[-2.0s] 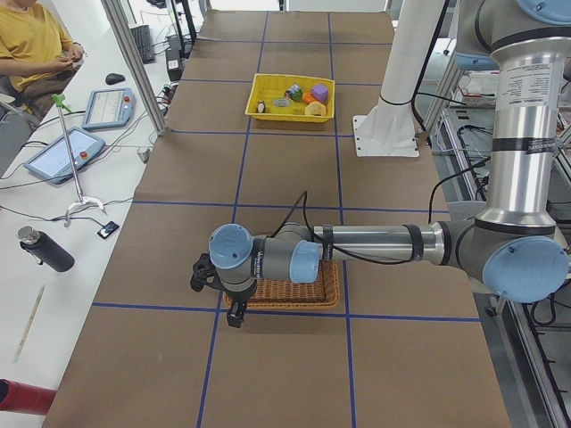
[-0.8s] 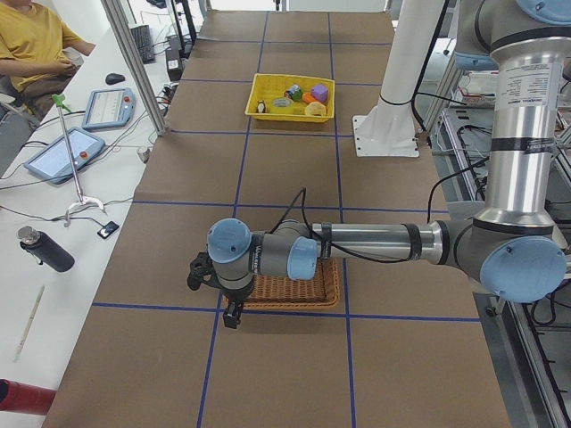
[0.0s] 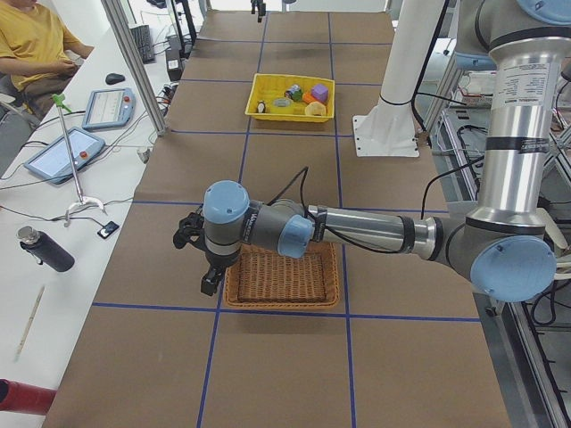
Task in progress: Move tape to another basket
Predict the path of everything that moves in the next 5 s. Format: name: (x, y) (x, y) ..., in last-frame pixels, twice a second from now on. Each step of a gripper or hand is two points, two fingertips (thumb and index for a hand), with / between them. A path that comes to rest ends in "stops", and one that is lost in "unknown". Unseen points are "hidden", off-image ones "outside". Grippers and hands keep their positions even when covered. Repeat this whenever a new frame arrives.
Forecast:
yellow tape roll: (282, 103) (282, 103) (282, 103) (282, 103) (282, 103) (282, 103) (282, 103) (282, 101) (279, 94) (269, 83) (262, 78)
hand on the left: (71, 63)/(78, 68) (71, 66)/(77, 70) (70, 69)/(76, 73) (68, 78)/(73, 81) (67, 79)/(71, 82) (66, 79)/(71, 83) (64, 79)/(70, 83) (63, 79)/(68, 83) (57, 74)/(63, 78) (45, 61)/(53, 67) (42, 53)/(50, 59)
hand on the right: outside outside (45, 15)/(38, 12) (40, 19)/(33, 17) (46, 30)/(40, 31) (53, 42)/(48, 46) (60, 54)/(56, 61) (67, 65)/(62, 71) (69, 73)/(65, 79) (67, 78)/(63, 83) (63, 75)/(59, 79)
robot's left gripper: (213, 291)/(229, 262) (210, 287)/(228, 259) (214, 290)/(230, 261) (215, 289)/(232, 260) (215, 287)/(232, 259) (215, 288)/(232, 259) (215, 288)/(232, 259) (215, 288)/(232, 260) (215, 288)/(233, 260) (208, 279)/(227, 252) (193, 254)/(214, 229)
robot's right gripper: (259, 22)/(253, 14) (258, 38)/(250, 31) (266, 57)/(259, 52) (276, 82)/(270, 76) (282, 97)/(277, 89) (285, 103)/(279, 95) (285, 108)/(281, 102) (281, 105)/(280, 103) (274, 90)/(273, 89) (263, 79)/(262, 77) (257, 77)/(256, 75)

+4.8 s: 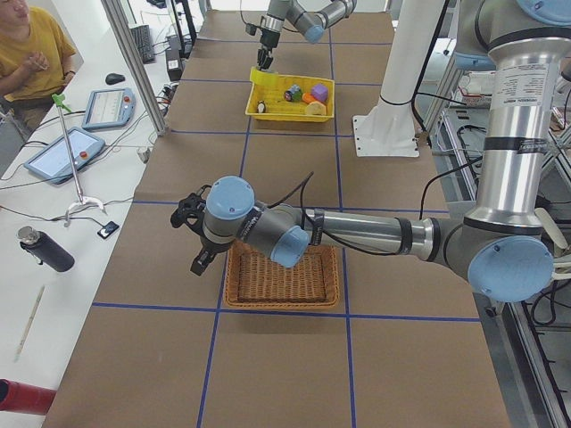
yellow tape roll: (263, 77) (262, 81) (260, 84) (256, 89) (243, 99) hidden hidden hidden hidden hidden hidden
hand on the left: (39, 54)/(47, 61) (45, 51)/(52, 57) (51, 48)/(57, 53) (54, 45)/(60, 49) (45, 41)/(52, 46) (49, 47)/(56, 52) (54, 54)/(61, 58) (46, 47)/(47, 48) (38, 41)/(33, 39) (40, 41)/(37, 41) (48, 46)/(54, 51)
hand on the right: (65, 80)/(62, 86) (60, 69)/(56, 71) (54, 58)/(50, 56) (53, 53)/(48, 50) (67, 72)/(62, 77) (65, 70)/(58, 74) (58, 64)/(50, 64) (46, 57)/(38, 57) (34, 51)/(25, 49) (33, 49)/(25, 48) (41, 50)/(33, 52)
robot's left gripper: (201, 268)/(221, 242) (185, 234)/(207, 210) (201, 181)/(222, 161) (224, 146)/(241, 127) (239, 131)/(256, 112) (248, 122)/(265, 104) (248, 119)/(265, 100) (247, 120)/(264, 101) (248, 121)/(265, 102) (251, 120)/(268, 101) (255, 118)/(267, 104)
robot's right gripper: (259, 77)/(258, 75) (257, 78)/(255, 77) (257, 84)/(255, 83) (250, 92)/(249, 90) (239, 101)/(238, 99) (237, 104)/(236, 103) (246, 110)/(244, 108) (254, 111)/(252, 110) stops

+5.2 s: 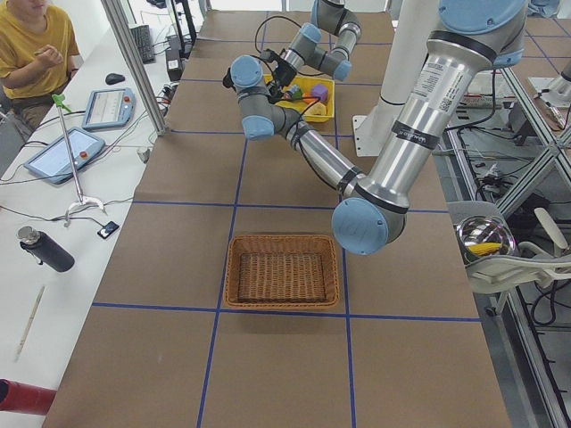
yellow tape roll: hidden hidden hidden hidden hidden hidden hidden (269, 212) (270, 234) (269, 247) (267, 244)
hand on the left: (51, 47)/(61, 54) (51, 50)/(59, 56) (50, 59)/(57, 63) (47, 80)/(55, 81) (41, 77)/(50, 81) (38, 73)/(46, 78) (38, 71)/(46, 75) (38, 68)/(46, 71) (42, 63)/(51, 67) (46, 60)/(57, 65) (49, 63)/(62, 69)
hand on the right: (44, 51)/(36, 53) (43, 54)/(36, 57) (42, 60)/(35, 63) (41, 71)/(33, 77) (54, 79)/(48, 85) (59, 82)/(54, 88) (55, 82)/(49, 88) (51, 82)/(45, 88) (51, 73)/(54, 78) (48, 65)/(50, 69) (42, 63)/(33, 67)
robot's left gripper: (256, 116)/(266, 105) (257, 116)/(267, 106) (256, 120)/(265, 109) (251, 121)/(260, 109) (243, 127)/(249, 113) (239, 147)/(241, 131) (250, 179)/(250, 162) (263, 223)/(261, 206) (269, 256)/(268, 239) (268, 269)/(267, 246) (261, 269)/(262, 239)
robot's right gripper: (258, 111)/(256, 110) (267, 108)/(259, 104) (275, 100)/(265, 96) (250, 85)/(245, 80) (227, 56)/(226, 47) (231, 31)/(228, 21) (250, 15)/(246, 7) (265, 10)/(260, 2) stops

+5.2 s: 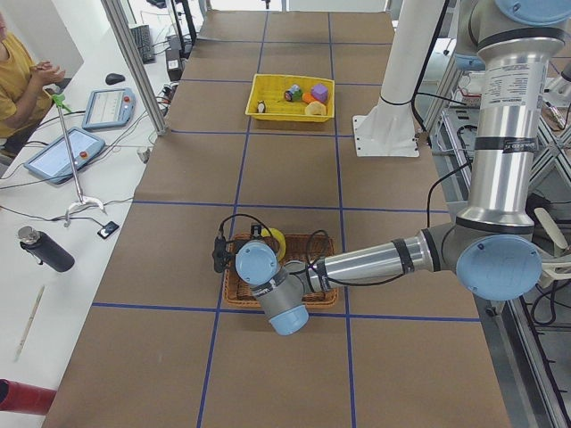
hand on the left: (49, 65)/(62, 70) (50, 64)/(62, 70) (52, 64)/(62, 70) (54, 66)/(64, 72) (56, 71)/(66, 76) (59, 76)/(69, 80) (57, 74)/(67, 76) (55, 70)/(65, 71) (53, 69)/(63, 71) (53, 71)/(61, 75) (53, 71)/(61, 75)
hand on the right: (42, 64)/(33, 68) (45, 63)/(38, 67) (49, 61)/(42, 66) (51, 62)/(47, 67) (50, 66)/(52, 70) (49, 69)/(57, 74) stops
robot's left gripper: (253, 264)/(255, 234) (212, 255)/(221, 225) (173, 280)/(194, 254) (159, 330)/(183, 303) (197, 350)/(213, 317) (227, 340)/(236, 305) (228, 330)/(237, 296) (225, 322)/(235, 288) (226, 321)/(236, 287) stops
robot's right gripper: (267, 10)/(263, 2) (267, 10)/(263, 2) (268, 10)/(263, 2) (269, 10)/(265, 3) (270, 11)/(266, 3) (272, 11)/(268, 3) (274, 7)/outside stops

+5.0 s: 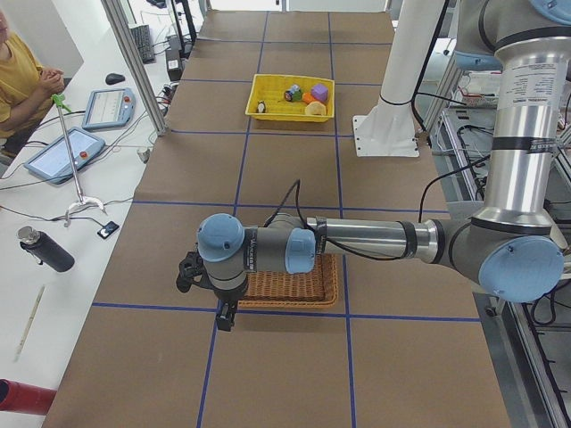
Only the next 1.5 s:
hand on the left: (54, 71)/(62, 75) (54, 74)/(63, 79) (52, 79)/(62, 83) (48, 86)/(57, 88)

